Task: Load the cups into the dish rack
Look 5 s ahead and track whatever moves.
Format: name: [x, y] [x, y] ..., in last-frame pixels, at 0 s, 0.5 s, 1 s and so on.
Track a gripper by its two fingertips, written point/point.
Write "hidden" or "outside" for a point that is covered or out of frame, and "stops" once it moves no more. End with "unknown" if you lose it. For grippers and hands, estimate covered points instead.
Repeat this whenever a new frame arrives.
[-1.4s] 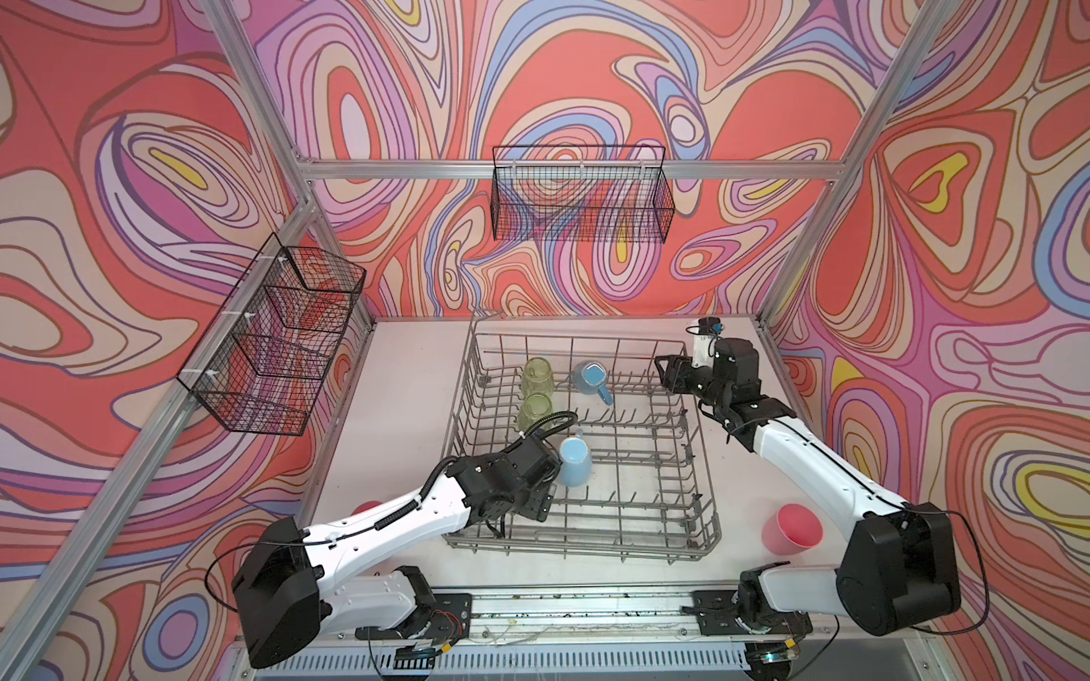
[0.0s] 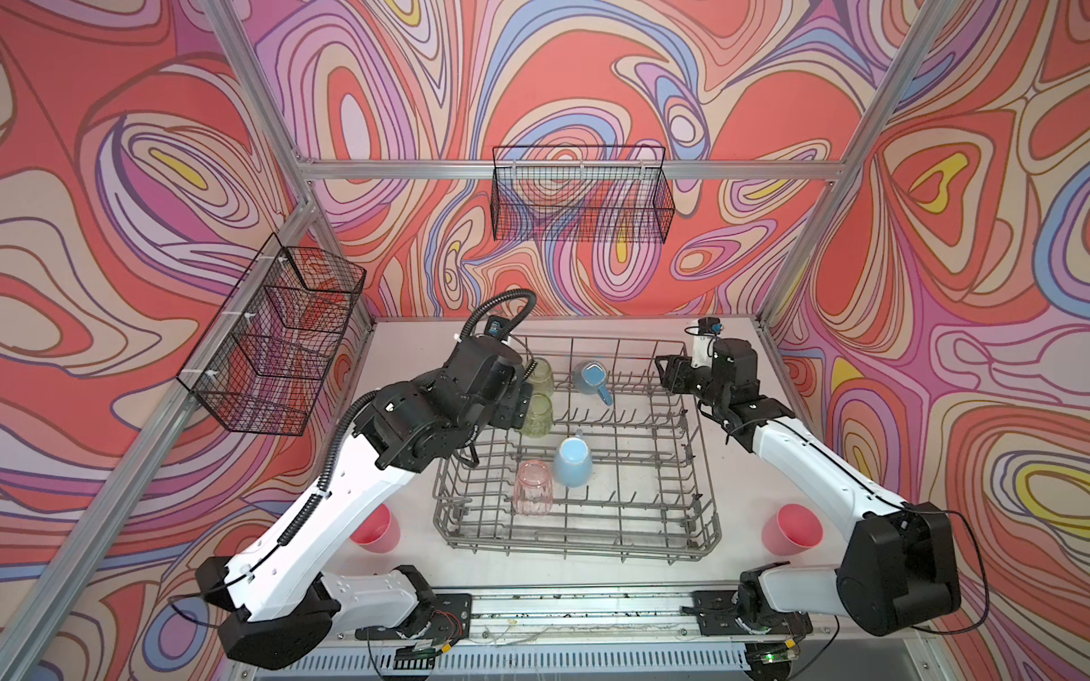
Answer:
pink plastic cup: [376, 529] [376, 529] [376, 529] [376, 529] [376, 529] [377, 526] [380, 510] [383, 495] [387, 468] [395, 414] hidden
robot's left gripper: [475, 376]/[523, 389] [377, 436]/[420, 423] [387, 488]/[418, 469] [378, 510]/[399, 492] [379, 512]/[396, 495] [382, 508]/[395, 493] [388, 498]/[389, 496] [386, 486]/[387, 485] [397, 449]/[398, 449] [409, 381]/[410, 380] [450, 307]/[451, 307]
robot's right gripper: [656, 359]/[679, 361] [649, 359]/[672, 359] [653, 359]/[676, 357] [636, 368]/[657, 361] [632, 371]/[651, 361] [630, 371]/[650, 360] [630, 371]/[649, 360] [630, 371]/[648, 360] [630, 371]/[648, 360] [628, 370]/[647, 360] [630, 348]/[649, 341]

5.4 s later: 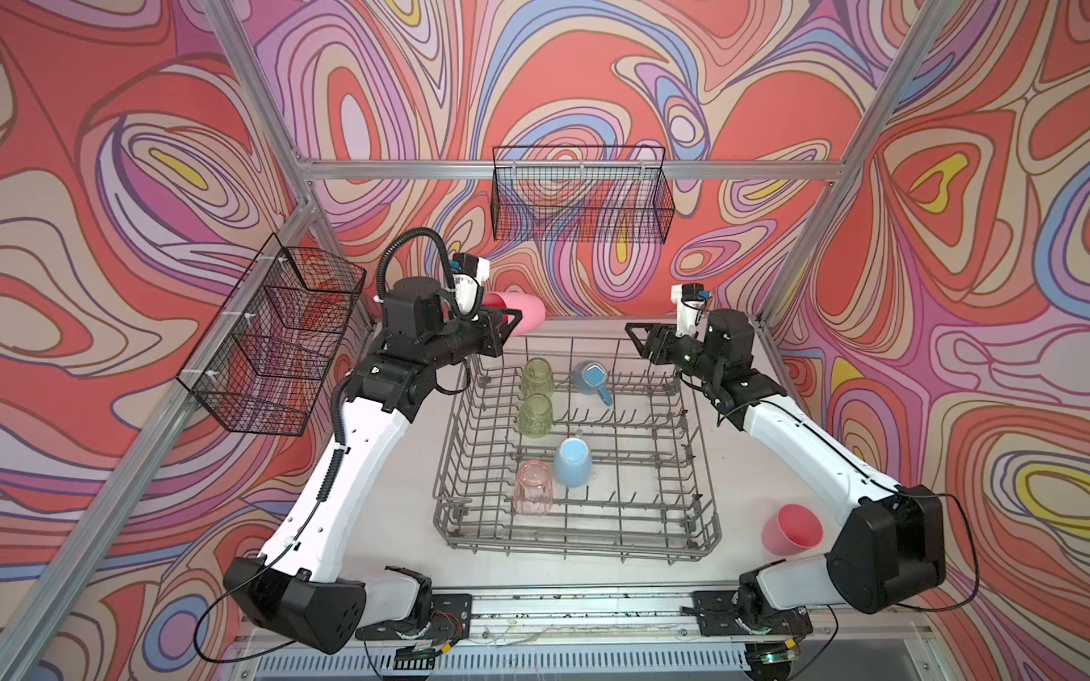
pink plastic cup: [516, 312] [555, 303] [574, 298] [589, 298] [603, 299] [612, 302] [615, 306] [617, 307] [619, 308] [633, 330] [652, 348]
robot's left gripper: [518, 313]/[519, 314] [550, 306]/[550, 306] [565, 300]/[565, 300] [583, 300]/[583, 300] [593, 299]/[593, 299] [600, 306]/[600, 306] [601, 308]/[601, 308] [602, 307]/[603, 308] [594, 309]/[603, 313] [568, 320]/[592, 323] [542, 331]/[581, 335]
robot's right gripper: [626, 326]/[644, 326] [640, 296]/[645, 307] [633, 293]/[634, 306] [632, 283]/[629, 297] [622, 286]/[619, 298] [615, 296]/[617, 305] [615, 298]/[617, 305] [617, 298]/[618, 305] [619, 301]/[628, 307] [633, 322]/[655, 326] [648, 349]/[678, 349]

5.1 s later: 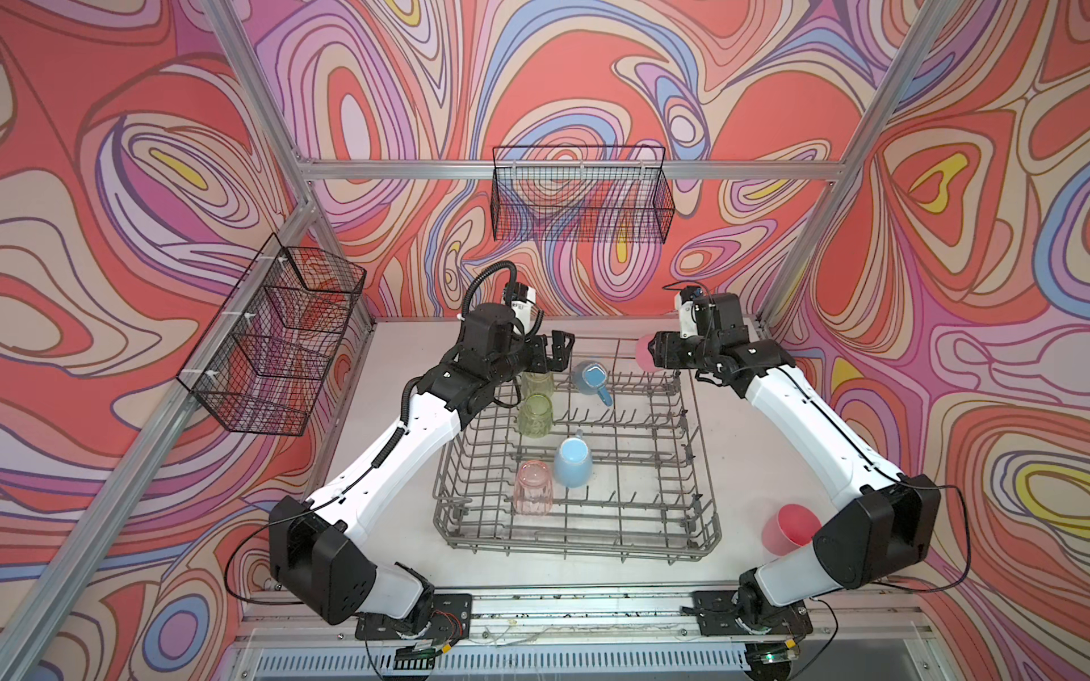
pink plastic cup: [656, 351] [649, 359] [643, 368] [641, 376] stops
robot's left gripper: [532, 333]/[573, 337] [497, 355]/[542, 369] [491, 372]/[534, 389] [493, 370]/[536, 387] [494, 370]/[537, 387] [493, 370]/[537, 387] [491, 371]/[535, 387] [494, 374]/[537, 391] stops
robot's right gripper: [650, 346]/[680, 346] [636, 351]/[666, 347] [632, 362]/[661, 357] [629, 372]/[657, 365] [625, 380]/[652, 373] [623, 381]/[653, 372] [615, 372]/[653, 361] [644, 339]/[687, 333] [744, 346]/[786, 363] [759, 423]/[791, 452] [768, 465]/[796, 498]

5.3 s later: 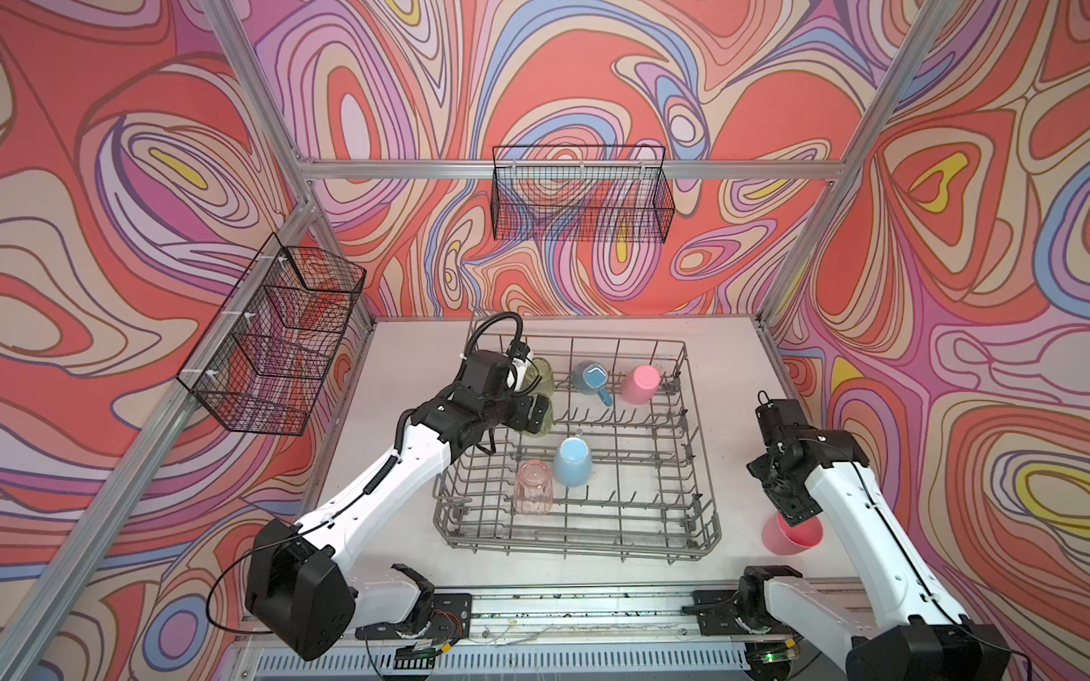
pink plastic cup: [790, 529] [790, 529] [788, 529] [782, 526] [812, 472] hidden [749, 339] [703, 321] [654, 303] [644, 302] [639, 305]
robot's left gripper: [507, 386]/[547, 401] [514, 386]/[552, 401] [514, 386]/[552, 401] [515, 387]/[552, 401] [517, 387]/[554, 402] [520, 376]/[558, 391] [529, 369]/[567, 380] [548, 350]/[584, 359] [558, 323]/[596, 331] [563, 316]/[596, 320] [580, 304]/[606, 309]
robot's right gripper: [768, 479]/[794, 513] [772, 488]/[794, 518] [770, 497]/[786, 519] [774, 502]/[778, 507] [807, 451]/[808, 451] [808, 381]/[808, 382] [759, 335]/[759, 335] [699, 311]/[699, 311] [662, 301]/[662, 301] [656, 306]/[656, 305] [652, 308]/[652, 308]

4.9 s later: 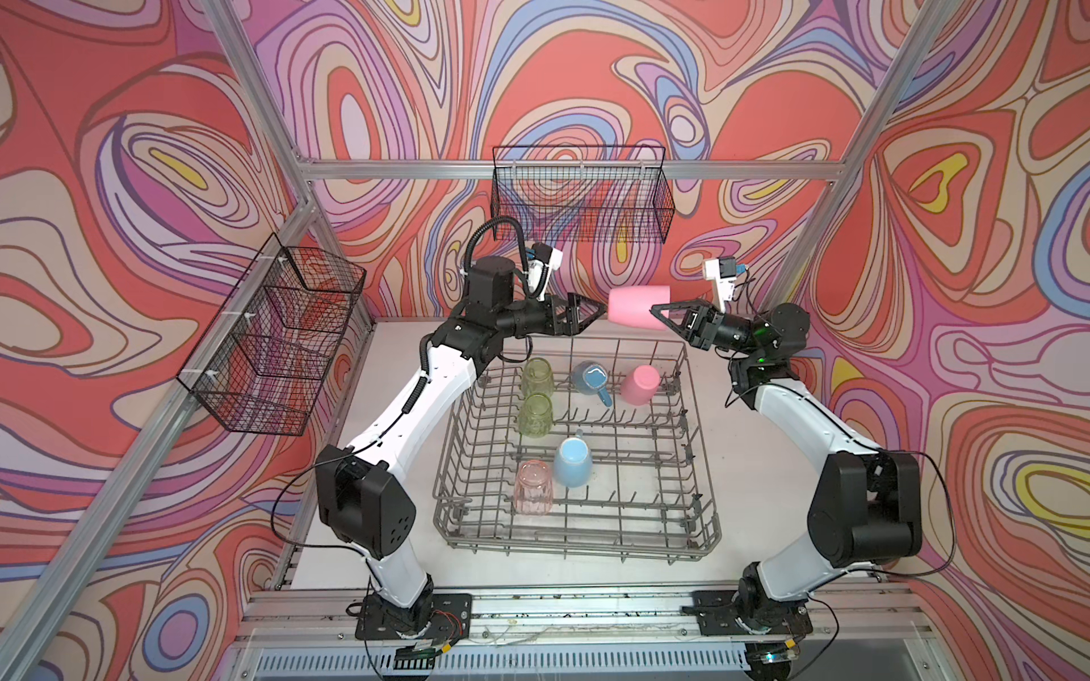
pink plastic cup: [639, 306] [639, 301] [628, 298] [613, 296] [608, 297] [600, 299] [588, 299] [598, 321] [620, 354] [636, 400] hidden
robot's left gripper: [576, 305]/[604, 309] [594, 291]/[616, 302] [605, 289]/[621, 302] [609, 290]/[621, 302] [606, 294]/[616, 303] [598, 295]/[612, 304] [580, 295]/[597, 302] [569, 313]/[591, 319] [604, 341]/[626, 360] [625, 389]/[642, 417] [635, 412]/[647, 443]
robot's right gripper: [652, 308]/[652, 308] [651, 301]/[651, 301] [644, 294]/[643, 294] [625, 293]/[625, 293] [620, 293]/[619, 293] [618, 294]/[615, 294] [623, 290]/[624, 290] [657, 296]/[667, 302] [709, 321]/[719, 332] [730, 339]/[740, 351] [737, 344]/[746, 358]

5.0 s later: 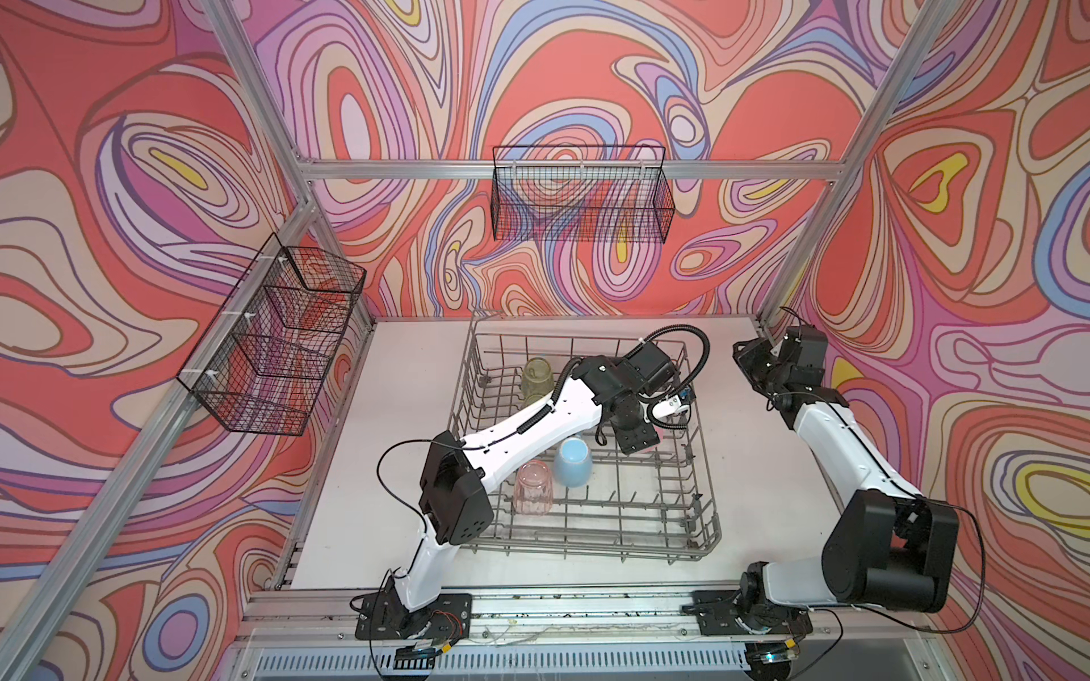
robot's left gripper: [635, 412]/[647, 443] [640, 428]/[649, 460] [637, 437]/[644, 468] [638, 440]/[644, 472] [637, 437]/[645, 476] [640, 428]/[650, 471] [643, 422]/[656, 467] [619, 385]/[644, 426] [598, 366]/[630, 400] [519, 325]/[562, 345] [409, 348]/[455, 343]
robot's right gripper: [737, 344]/[746, 358] [741, 347]/[749, 361] [742, 348]/[751, 361] [742, 347]/[751, 361] [741, 346]/[751, 361] [741, 340]/[757, 362] [743, 339]/[760, 362] [745, 337]/[767, 363] [745, 337]/[769, 364] [753, 347]/[783, 371] [756, 367]/[792, 387]

